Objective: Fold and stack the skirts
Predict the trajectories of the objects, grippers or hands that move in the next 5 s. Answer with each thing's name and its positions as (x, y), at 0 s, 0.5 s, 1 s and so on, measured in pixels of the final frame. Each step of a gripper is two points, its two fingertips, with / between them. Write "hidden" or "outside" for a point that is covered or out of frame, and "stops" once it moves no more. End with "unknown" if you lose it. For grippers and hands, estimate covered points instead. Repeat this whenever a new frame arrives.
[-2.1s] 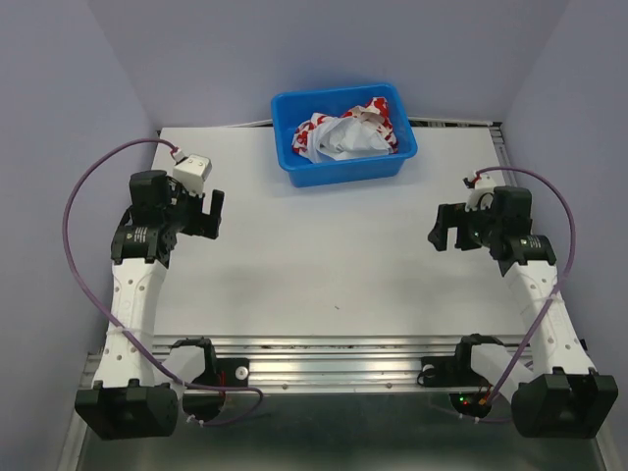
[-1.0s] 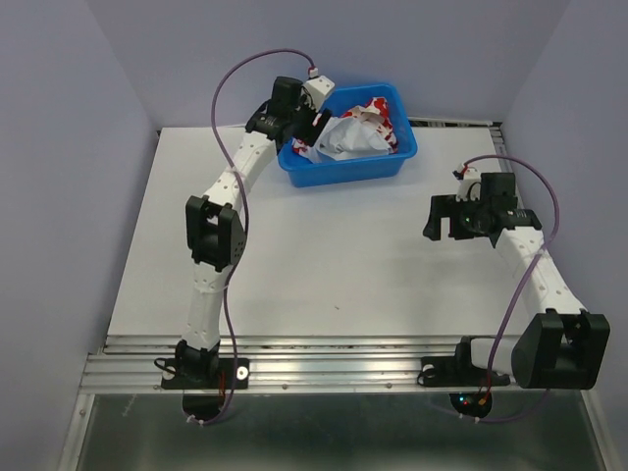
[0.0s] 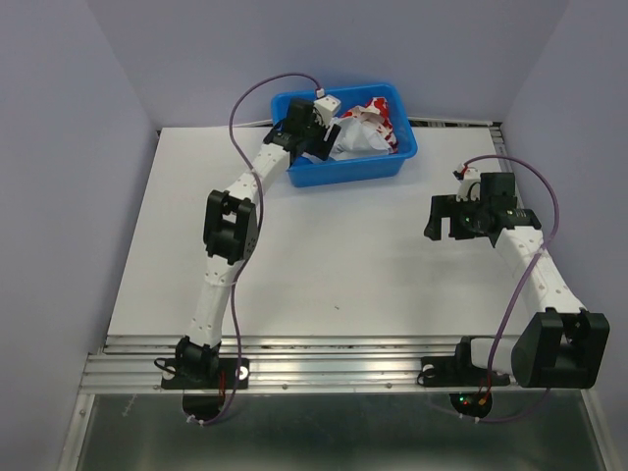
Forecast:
white skirt: (345, 139) (345, 139) (324, 132) (305, 139) (342, 194) (350, 232) (353, 224) (352, 206) (351, 188) (351, 184) (351, 183)
robot's left gripper: (310, 138)/(330, 149) (314, 141)/(314, 141) (305, 74)/(305, 74) (325, 21)/(325, 21) (328, 125)/(328, 125) (365, 185)/(365, 185) (366, 116)/(366, 116) (357, 120)/(357, 120) (354, 116)/(354, 116) stops
robot's right gripper: (426, 232)/(455, 229) (426, 231)/(456, 229) (428, 229)/(458, 226) (425, 221)/(454, 214) (421, 222)/(446, 206) (408, 230)/(423, 215) (392, 215)/(409, 205) (367, 218)/(388, 208) (377, 212)/(403, 203) (364, 223)/(384, 208) (376, 208)/(376, 207)

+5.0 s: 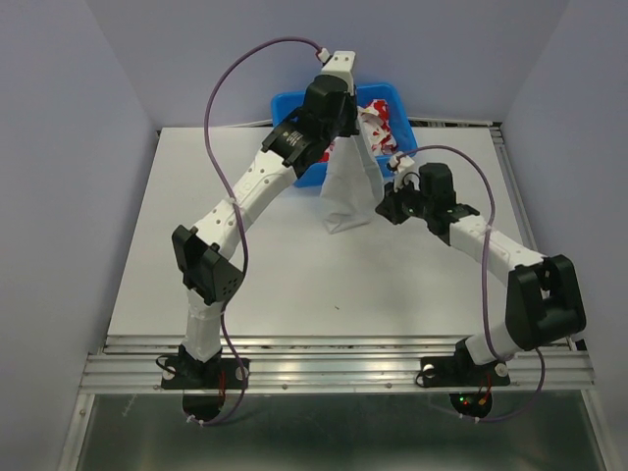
white skirt: (351, 183) (359, 182) (358, 204) (376, 217) (398, 232) (378, 267) (378, 267) (376, 264) (363, 256) (352, 255) (351, 254)
robot's left gripper: (352, 113)/(352, 113) (316, 108)/(316, 108) (298, 131)/(298, 131) (384, 121)/(384, 121) (365, 147)/(368, 150) (289, 180)/(296, 189) (279, 224)/(286, 233) (309, 248)/(311, 251) (293, 213)/(298, 219) (296, 252)/(300, 269) (303, 281)/(304, 298)
robot's right gripper: (376, 208)/(376, 207) (406, 194)/(406, 194) (421, 213)/(421, 213) (463, 205)/(463, 205) (416, 245)/(416, 245) (318, 292)/(323, 272) (379, 244)/(392, 227) (426, 284)/(433, 271) (391, 296)/(397, 281) (417, 305)/(420, 287) (423, 299)/(425, 287)

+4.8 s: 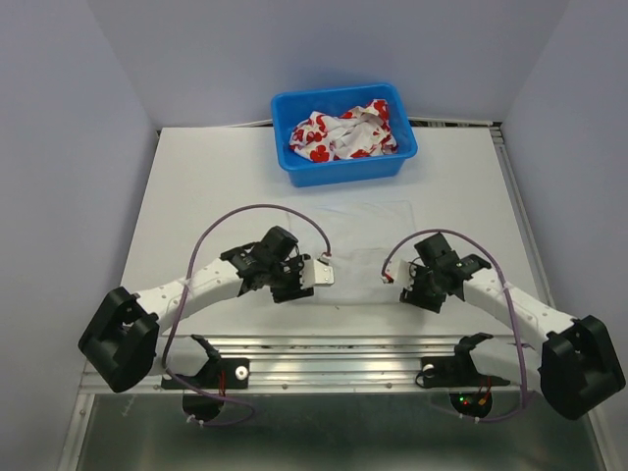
white skirt: (351, 253) (350, 254) (349, 255) (347, 259) (345, 268) (341, 266) (339, 263) (339, 263) (340, 256) (337, 254) (337, 250)
robot's left gripper: (297, 279)/(298, 296) (304, 291)/(303, 307) (302, 299)/(302, 299) (291, 299)/(291, 299) (280, 283)/(280, 283) (285, 249)/(285, 249) (279, 233)/(283, 243) (283, 243)/(289, 253) (287, 242)/(292, 249) (299, 200)/(306, 210) (301, 232)/(307, 238)
robot's right gripper: (423, 305)/(426, 288) (425, 297)/(425, 293) (426, 295)/(426, 295) (433, 288)/(433, 288) (426, 275)/(426, 275) (420, 250)/(420, 250) (411, 249)/(415, 231) (392, 238)/(398, 225) (389, 286)/(393, 275) (362, 294)/(366, 281) (370, 288)/(372, 285)

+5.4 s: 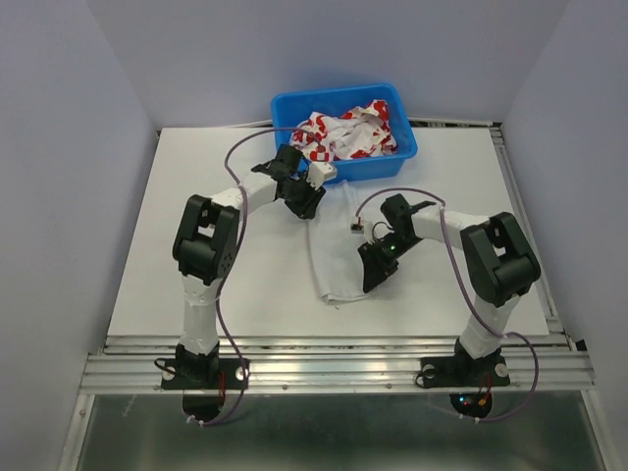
white skirt: (339, 242) (339, 242) (339, 242) (341, 244) (346, 262) (347, 285) (344, 281) (341, 286) stops
robot's left gripper: (307, 209)/(314, 217) (314, 244)/(318, 269) (341, 290)/(339, 308) (344, 283)/(344, 283) (340, 307)/(340, 307) (336, 327)/(336, 327) (346, 286)/(346, 286) (344, 269)/(344, 269) (349, 256)/(349, 256) (347, 248)/(346, 260) (329, 213)/(333, 225)
robot's right gripper: (364, 291)/(368, 287) (352, 256)/(356, 253) (346, 264)/(351, 262) (347, 266)/(351, 265) (349, 270)/(356, 265) (343, 236)/(352, 230) (341, 254)/(346, 250) (340, 262)/(344, 258) (340, 264)/(344, 260) (339, 253)/(347, 245) (359, 213)/(372, 204)

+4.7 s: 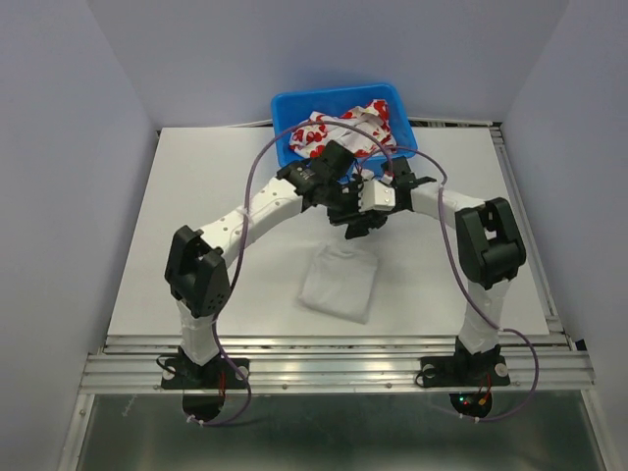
white skirt: (339, 284) (339, 284) (339, 284) (400, 264) (461, 244) (486, 236) stops
robot's left gripper: (354, 211)/(355, 224) (324, 246)/(329, 255) (307, 239)/(320, 245) (274, 214)/(291, 220) (285, 208)/(302, 219) (285, 187)/(302, 200) (296, 102)/(316, 113) (296, 138)/(313, 147) (306, 142)/(315, 149) (313, 138)/(313, 138) (304, 32)/(304, 32)
robot's right gripper: (346, 237)/(357, 229) (356, 234)/(368, 224) (327, 285)/(344, 273) (374, 274)/(391, 254) (462, 255)/(472, 232) (471, 250)/(479, 226) (475, 198)/(492, 173) (456, 211)/(476, 194) (454, 215)/(475, 199) (456, 214)/(477, 198) (454, 209)/(476, 193)

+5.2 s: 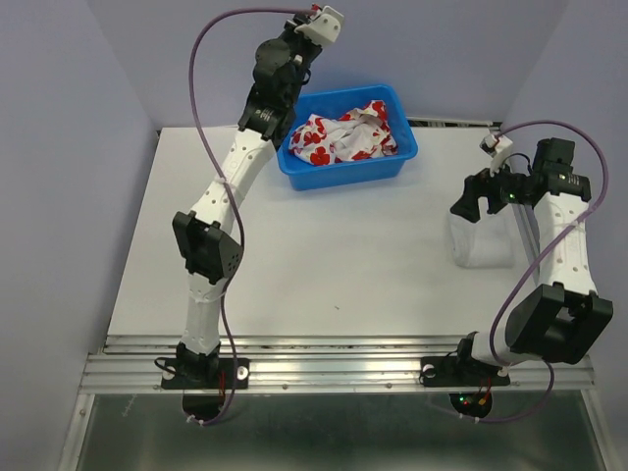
red floral skirt: (345, 136) (346, 136) (347, 135) (348, 134) (333, 117) (320, 90) (340, 159) (337, 272) (328, 280) stops
robot's left gripper: (299, 17)/(307, 22) (315, 123)/(330, 144) (295, 129)/(309, 151) (305, 148)/(305, 149) (305, 100)/(305, 100) (296, 3)/(296, 3) (309, 58)/(309, 58) (323, 235)/(323, 235) (301, 227)/(301, 227) (278, 223)/(286, 231) (273, 245)/(282, 254)
robot's right gripper: (452, 208)/(473, 192) (448, 216)/(469, 201) (446, 228)/(467, 214) (448, 230)/(469, 217) (446, 233)/(467, 220) (445, 223)/(466, 210) (438, 224)/(456, 208) (436, 255)/(451, 238) (390, 283)/(398, 265) (361, 287)/(371, 273) (347, 299)/(358, 288)

